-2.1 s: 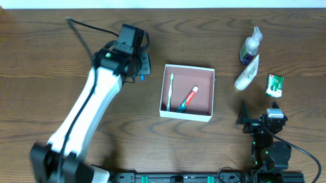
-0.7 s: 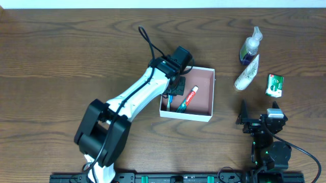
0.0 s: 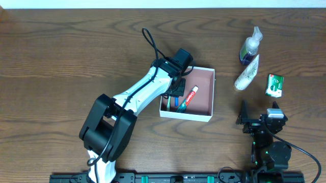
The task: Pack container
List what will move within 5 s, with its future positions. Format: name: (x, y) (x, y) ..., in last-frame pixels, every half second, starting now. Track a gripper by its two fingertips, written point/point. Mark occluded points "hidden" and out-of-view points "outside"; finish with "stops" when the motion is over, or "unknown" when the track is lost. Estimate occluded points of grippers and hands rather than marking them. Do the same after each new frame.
robot's left gripper: (171, 90)/(176, 91) (171, 90)/(176, 91) (169, 71)/(180, 73) (151, 79)/(162, 81) (156, 84)/(167, 86) (158, 86)/(166, 89) (163, 88)/(163, 88) (163, 88)/(163, 88) (162, 87)/(162, 87) (162, 87)/(162, 87) (156, 88)/(167, 87)

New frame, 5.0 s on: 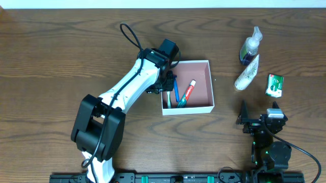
robot's left gripper: (156, 88)/(167, 87) (155, 74)/(169, 74) (81, 72)/(112, 62) (73, 85)/(100, 73) stops
robot's right gripper: (244, 101)/(273, 102) (244, 101)/(273, 102) (244, 101)/(273, 102) (244, 101)/(273, 102) (241, 102)/(268, 101) (245, 98)/(275, 93) (288, 70)/(324, 80) (307, 53)/outside (289, 69)/(315, 77) (272, 74)/(298, 79) (266, 83)/(290, 87)

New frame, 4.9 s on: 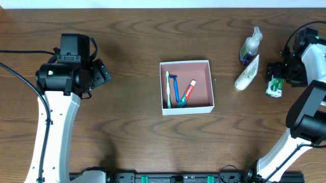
green and white soap packet: (275, 85) (275, 85) (275, 85) (275, 86) (283, 73) (297, 39) (250, 38) (213, 43) (202, 61) (203, 62) (200, 70)
robot's right gripper: (267, 81)/(291, 86) (263, 87)/(286, 91) (264, 85)/(285, 89) (266, 87)/(279, 89) (280, 76)/(290, 79) (287, 38)/(299, 39) (229, 22)/(241, 19) (206, 49)/(217, 45) (196, 66)/(206, 62) (198, 63)/(209, 62) (197, 76)/(208, 76)

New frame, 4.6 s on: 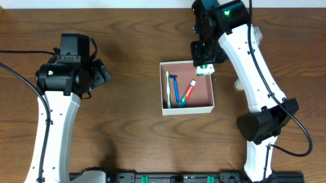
green and white soap packet: (204, 62) (199, 72) (194, 83) (193, 85) (190, 86) (188, 84) (186, 83) (190, 80) (190, 80) (188, 81) (188, 83)
robot's right gripper: (197, 64)/(208, 63) (194, 79)/(205, 78) (189, 87)/(200, 86) (188, 86)/(198, 86) (185, 88)/(195, 87) (182, 86)/(192, 85) (181, 85)/(191, 84) (186, 81)/(196, 81) (184, 82)/(194, 81) (182, 83)/(193, 82) (182, 86)/(194, 85)

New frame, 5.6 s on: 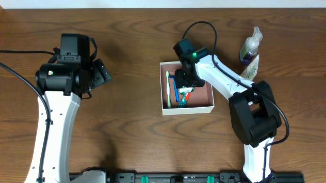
clear pump bottle of blue liquid: (250, 47) (250, 47) (250, 47) (250, 47) (250, 47) (250, 47) (250, 47) (250, 47) (251, 47) (252, 46) (269, 37)
robot's right gripper: (179, 86)/(193, 85) (180, 83)/(196, 82) (183, 69)/(202, 67) (211, 48)/(237, 48) (253, 18)/(281, 24) (255, 12)/(283, 16) (250, 29)/(273, 31) (250, 36)/(262, 37) (252, 36)/(259, 37) (253, 36)/(260, 36) (278, 8)/(287, 9)

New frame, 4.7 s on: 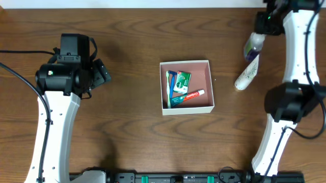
clear pump bottle of blue liquid: (255, 42) (279, 34) (260, 46) (230, 56) (217, 59) (209, 62) (203, 64) (204, 64) (200, 63) (196, 59) (201, 65)
robot's right gripper: (258, 28)/(265, 29) (290, 3)/(300, 4) (265, 20)/(275, 20) (226, 35)/(235, 35) (212, 39)/(221, 40) (201, 43)/(209, 44) (200, 46)/(207, 47) (201, 46)/(208, 47) (203, 49)/(210, 49) (192, 41)/(199, 41) (198, 44)/(204, 44)

